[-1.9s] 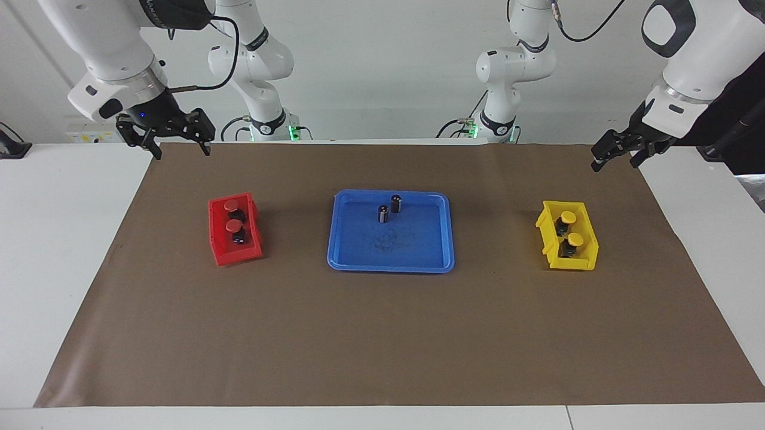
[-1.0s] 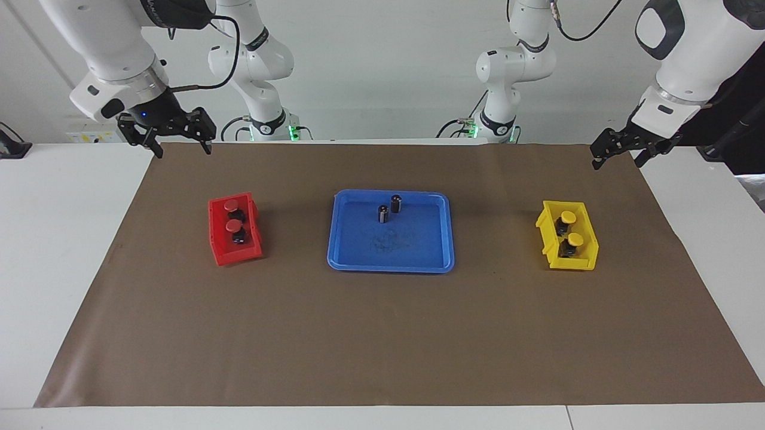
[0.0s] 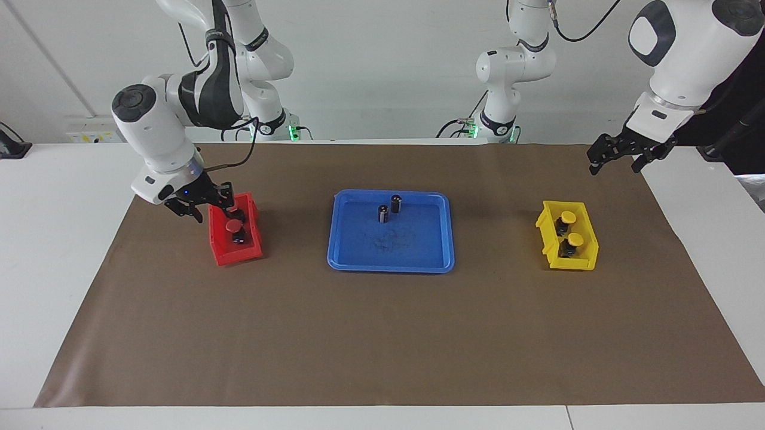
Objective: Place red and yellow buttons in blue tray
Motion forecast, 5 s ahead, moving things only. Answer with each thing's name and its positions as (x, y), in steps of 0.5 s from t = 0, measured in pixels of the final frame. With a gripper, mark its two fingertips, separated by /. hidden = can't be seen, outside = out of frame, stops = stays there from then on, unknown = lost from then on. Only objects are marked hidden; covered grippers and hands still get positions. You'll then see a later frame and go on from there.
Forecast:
red push button: (235, 232) (235, 232) (235, 232) (235, 232) (235, 232) (233, 230) (262, 229) (336, 228) (368, 236) (381, 240) (383, 240)
yellow push button: (571, 245) (571, 245) (571, 245) (571, 245) (571, 245) (571, 245) (571, 245) (574, 243) (557, 220) (493, 213) (455, 222)
robot's left gripper: (596, 172)/(635, 169) (599, 184)/(637, 181) (582, 217)/(614, 215) (574, 235)/(597, 233) (567, 244)/(590, 242) (561, 247)/(583, 245) (564, 247)/(583, 245) (568, 247)/(582, 245) (591, 209)/(606, 208) (480, 212)/(495, 209) (452, 227)/(466, 225)
robot's right gripper: (201, 219)/(227, 215) (214, 231)/(238, 226) (219, 233)/(241, 227) (221, 233)/(242, 227) (224, 233)/(241, 228) (222, 231)/(238, 227) (233, 227)/(250, 223) (334, 224)/(351, 223) (368, 239)/(383, 240) (372, 239)/(388, 240) (354, 240)/(379, 242)

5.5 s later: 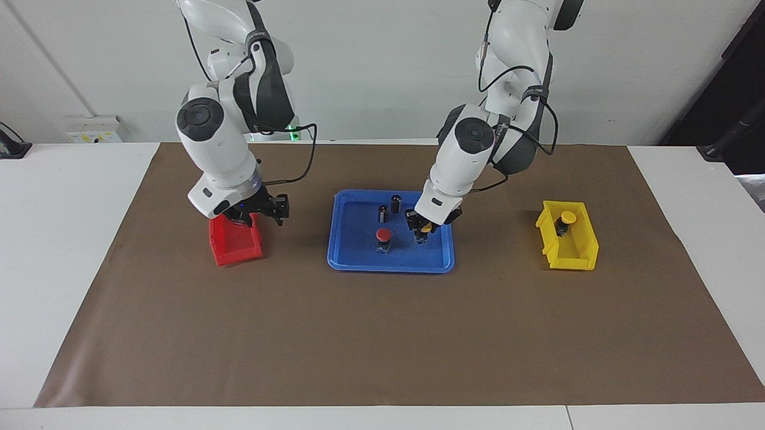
red push button: (234, 211) (234, 211) (234, 211) (234, 211) (234, 211) (233, 210) (233, 209) (315, 224) (346, 235) stops
robot's left gripper: (416, 234)/(430, 232) (410, 246)/(424, 244) (406, 249)/(424, 245) (406, 236)/(427, 231) (497, 205)/(532, 197) (587, 207)/(618, 202) (576, 219)/(599, 214) (568, 224)/(589, 219) (562, 222)/(583, 218) (561, 222)/(577, 219) (568, 219)/(581, 217)
robot's right gripper: (251, 224)/(279, 223) (206, 211)/(231, 206) (220, 212)/(241, 208) (223, 211)/(244, 206) (226, 210)/(243, 206) (228, 210)/(241, 206) (224, 206)/(239, 202) (317, 218)/(332, 218) (342, 231)/(357, 232) (346, 231)/(360, 232) (338, 230)/(366, 231)

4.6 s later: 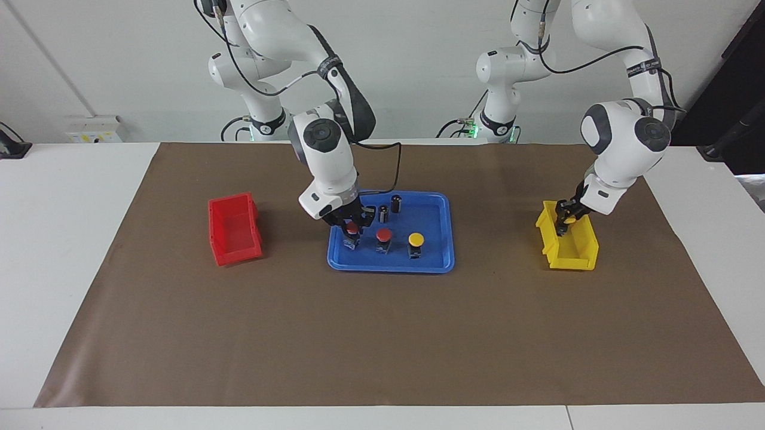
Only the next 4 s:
yellow push button: (564, 223) (577, 212) (524, 193) (460, 225) (442, 238) (436, 241) stops
robot's left gripper: (561, 222)/(576, 218) (576, 211)/(590, 209) (522, 184)/(538, 182) (453, 222)/(467, 217) (436, 236)/(449, 231) (433, 242)/(446, 236) (432, 243)/(445, 237) (430, 244)/(445, 236) (453, 222)/(474, 212)
robot's right gripper: (346, 231)/(360, 232) (331, 230)/(364, 231) (241, 209)/(280, 212) (149, 162)/(191, 167) (123, 157)/(165, 161) (127, 157)/(169, 161) (142, 160)/(186, 161) stops

